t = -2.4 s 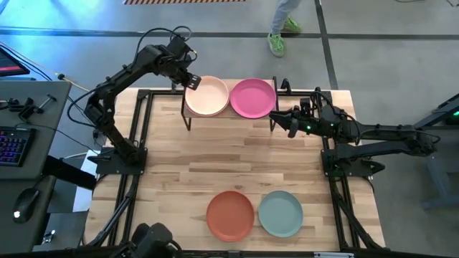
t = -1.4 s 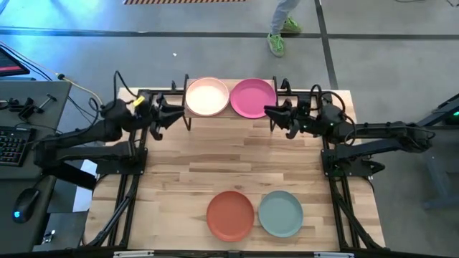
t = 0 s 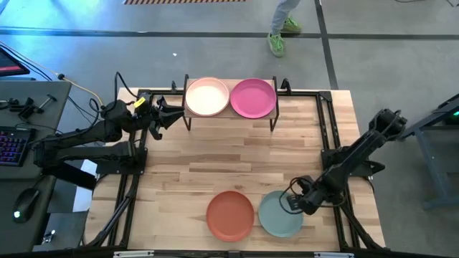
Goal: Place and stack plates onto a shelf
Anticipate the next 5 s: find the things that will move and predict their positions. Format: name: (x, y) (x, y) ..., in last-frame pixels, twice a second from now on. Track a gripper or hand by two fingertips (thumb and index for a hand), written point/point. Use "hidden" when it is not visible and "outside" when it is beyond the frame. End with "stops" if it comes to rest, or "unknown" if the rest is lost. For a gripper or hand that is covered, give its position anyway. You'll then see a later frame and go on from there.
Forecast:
teal plate: (280, 214) (280, 214) (281, 212) (275, 184) (259, 118) (253, 95) (254, 98) (253, 98) (252, 100) stops
robot's right gripper: (299, 207)/(303, 206) (298, 209)/(301, 209) (301, 209)/(301, 209) (291, 178)/(291, 178) (272, 100)/(272, 100) (275, 90)/(275, 90) (272, 92)/(272, 92) (268, 91)/(272, 90) (270, 92)/(276, 88) (272, 86)/(277, 81) (271, 117)/(272, 110)

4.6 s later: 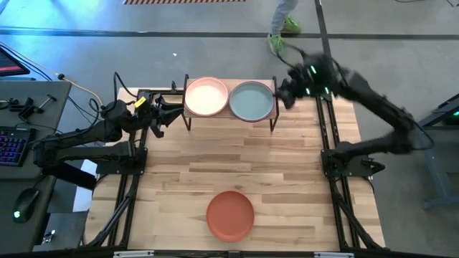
terracotta plate: (230, 216) (230, 216) (230, 216) (230, 216) (229, 212) (228, 209) (218, 145) (210, 93) (207, 91) stops
robot's left gripper: (184, 104)/(184, 108) (184, 104)/(184, 109) (201, 176)/(201, 179) (208, 197)/(210, 199) (211, 201)/(213, 202) (212, 200)/(213, 201) (201, 125)/(201, 126) (192, 83)/(192, 83) (186, 83)/(186, 83) (186, 84)/(187, 85) (187, 79)/(191, 81)
robot's right gripper: (272, 95)/(276, 90) (271, 117)/(272, 110) (272, 117)/(272, 110) (270, 123)/(272, 116) stops

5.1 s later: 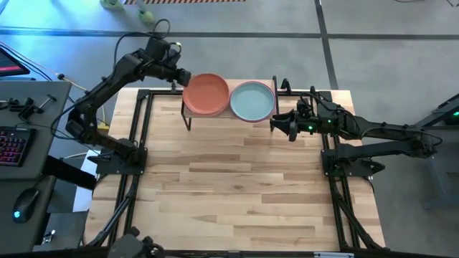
robot's left gripper: (186, 76)/(190, 78) (186, 70)/(189, 72) (182, 103)/(182, 106) (182, 122)/(182, 122) (176, 130)/(176, 130) (177, 132)/(177, 132) stops
robot's right gripper: (270, 121)/(272, 117) (270, 121)/(272, 117) (272, 113)/(273, 107) (272, 112)/(272, 108) (273, 112)/(273, 112) (284, 125)/(284, 125) (293, 133)/(293, 133) (297, 141)/(297, 141) (295, 141)/(295, 141) (295, 140)/(295, 140) (289, 142)/(289, 142)

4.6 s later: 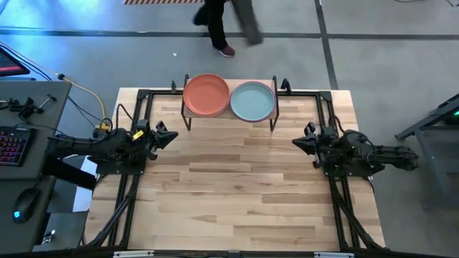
human hand: outside outside outside outside outside outside outside outside outside (0, 220)/(17, 208) (2, 212)/(25, 198)
robot's left gripper: (178, 134)/(178, 134) (179, 134)/(179, 134) (179, 134)/(179, 134) (181, 137)/(181, 137) (182, 143)/(182, 143) stops

